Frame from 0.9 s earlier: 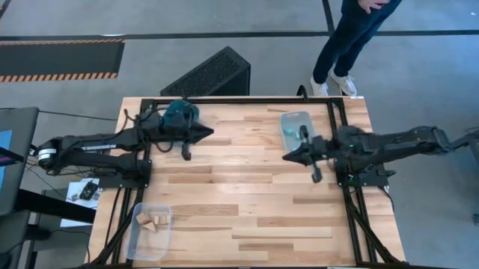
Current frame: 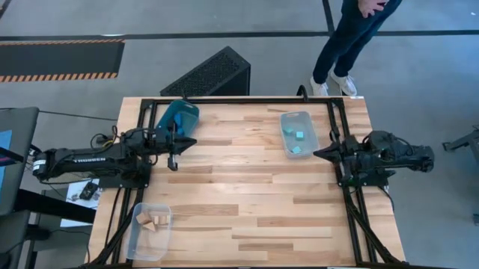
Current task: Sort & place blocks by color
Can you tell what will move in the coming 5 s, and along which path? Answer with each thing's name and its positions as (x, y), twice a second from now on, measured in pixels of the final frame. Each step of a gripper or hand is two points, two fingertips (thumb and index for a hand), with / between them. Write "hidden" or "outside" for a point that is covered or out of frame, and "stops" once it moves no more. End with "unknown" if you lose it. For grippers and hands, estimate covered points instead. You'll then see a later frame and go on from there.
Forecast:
hand on the left: (388, 1)/(383, 9) (390, 7)/(387, 22) (394, 9)/(395, 33) outside outside outside (370, 39)/(363, 43) outside outside outside outside
robot's left gripper: (198, 140)/(198, 140) (191, 143)/(191, 143) (186, 143)/(186, 143) (186, 149)/(186, 149) (187, 150)/(187, 150) (187, 148)/(187, 148) (190, 156)/(190, 156) (186, 157)/(186, 158) (187, 156)/(187, 156) stops
robot's right gripper: (314, 155)/(314, 155) (307, 162)/(307, 162) (306, 162)/(306, 161) (302, 166)/(302, 166) (301, 167)/(301, 167) (301, 167)/(301, 167) (299, 170)/(298, 170) (302, 170)/(302, 170) (301, 167)/(301, 167) stops

